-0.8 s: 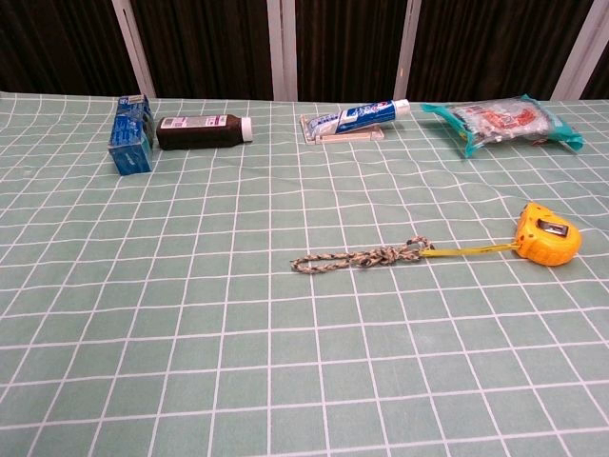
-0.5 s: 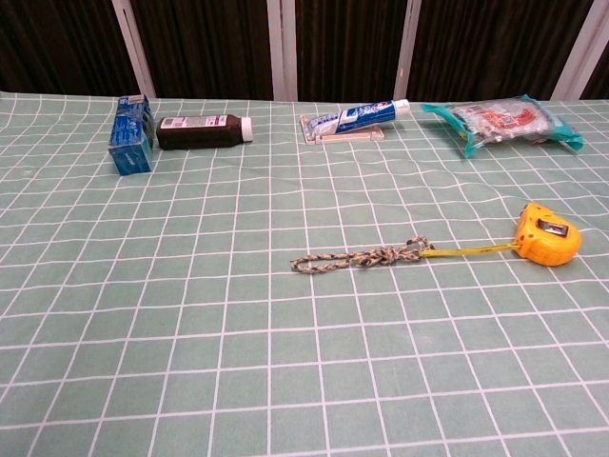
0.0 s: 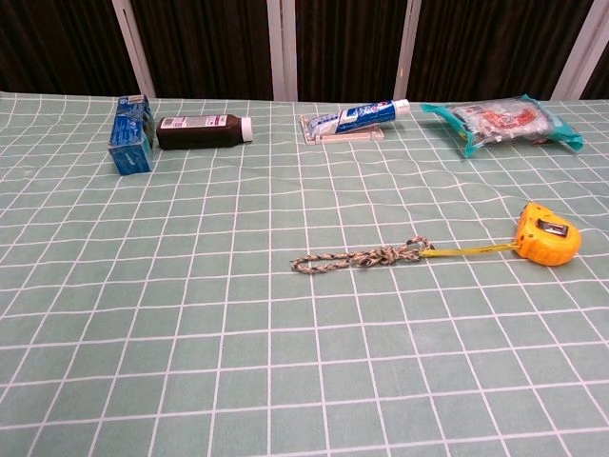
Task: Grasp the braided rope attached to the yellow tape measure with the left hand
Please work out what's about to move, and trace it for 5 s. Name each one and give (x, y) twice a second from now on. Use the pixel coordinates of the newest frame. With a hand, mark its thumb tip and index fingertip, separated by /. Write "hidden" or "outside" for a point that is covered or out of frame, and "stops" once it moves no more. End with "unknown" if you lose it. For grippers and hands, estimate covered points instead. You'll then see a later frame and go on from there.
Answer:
braided rope: (364, 257) (364, 257) (364, 257) (364, 257) (364, 257) (364, 257) (364, 257) (364, 257) (365, 257) (359, 243) (319, 211)
yellow tape measure: (544, 236) (544, 236) (544, 236) (544, 236) (544, 236) (544, 236) (544, 236) (544, 236) (544, 236) (539, 237) (497, 237)
left robot hand: outside outside (93, 220)/(137, 147) (166, 216)/(196, 164) (249, 230)/(268, 200) (291, 256)/(304, 235) (304, 271)/(312, 254) (306, 276)/(312, 262) (309, 274)/(313, 264) (298, 249)/(303, 241) (252, 201)/(257, 194)

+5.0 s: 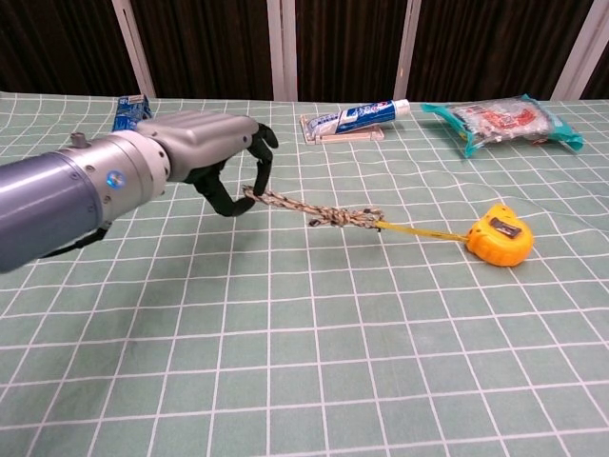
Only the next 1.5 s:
braided rope: (319, 211) (209, 189) (74, 173) (55, 242)
yellow tape measure: (497, 237) (385, 235) (259, 233) (225, 234)
left robot hand: (252, 201)/(257, 194) (136, 166)/(142, 159) (0, 143)/(1, 134) outside

